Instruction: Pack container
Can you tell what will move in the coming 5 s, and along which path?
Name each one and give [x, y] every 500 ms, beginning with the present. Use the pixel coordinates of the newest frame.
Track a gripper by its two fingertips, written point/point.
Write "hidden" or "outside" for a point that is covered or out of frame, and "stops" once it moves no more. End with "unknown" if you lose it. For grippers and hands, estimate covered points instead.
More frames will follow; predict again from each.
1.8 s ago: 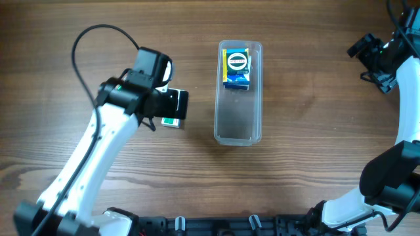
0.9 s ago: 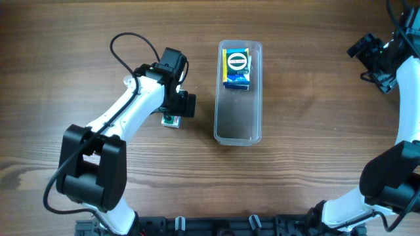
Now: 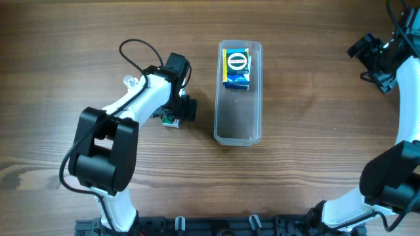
white and green box: [173, 109] [173, 109] [184, 99] [194, 89] [224, 92] [243, 101] [244, 111] [243, 122] stops
robot's left gripper: [161, 114]/[190, 118] [165, 113]/[187, 116] [169, 114]/[184, 115] [179, 105]/[190, 106] [234, 101]/[246, 102] [235, 107]/[247, 107] [238, 115]/[251, 116] [242, 110]/[254, 111] [231, 104]/[255, 106] [145, 85]/[183, 81] [106, 92]/[142, 87]

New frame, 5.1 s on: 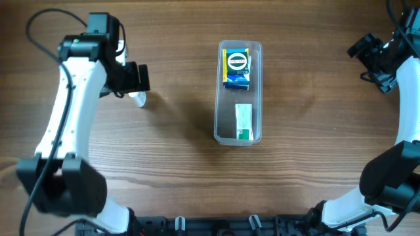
small white bottle: [135, 92] [135, 92] [135, 92] [135, 92] [135, 92] [136, 92] [136, 92] [161, 94] [192, 96] [223, 99] [229, 111]
robot's left gripper: [112, 91]/[146, 87] [121, 89]/[152, 88] [123, 89]/[151, 89] [125, 89]/[149, 88] [130, 88]/[144, 88] [132, 89]/[142, 89] [133, 89]/[140, 89] [135, 92]/[142, 91] [174, 85]/[182, 85] [219, 100]/[228, 100] [225, 109]/[233, 110]

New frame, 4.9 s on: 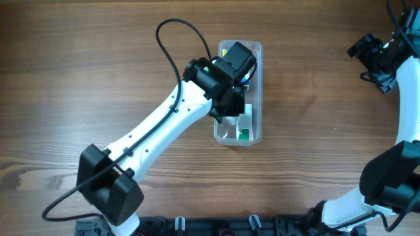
small white bottle: [229, 109] [227, 115] stops
robot's left gripper: [226, 109]/[234, 109] [223, 115]/[232, 115] [222, 114]/[236, 115] [219, 86]/[255, 87] [144, 125]/[189, 127] [146, 146]/[185, 148] [174, 141]/[212, 148] [167, 131]/[194, 139] [141, 127]/[168, 132] [129, 125]/[158, 129] [129, 125]/[158, 129]

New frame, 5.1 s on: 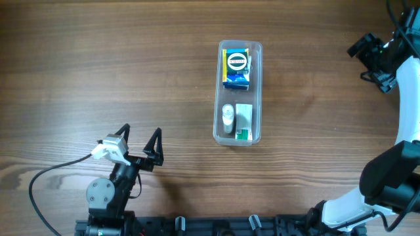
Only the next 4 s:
robot's right gripper: [353, 53]/[376, 78] [348, 35]/[375, 61] [362, 57]/[397, 78] [332, 110]/[363, 123] [307, 118]/[340, 119] [302, 118]/[336, 116] [295, 122]/[329, 119] stops

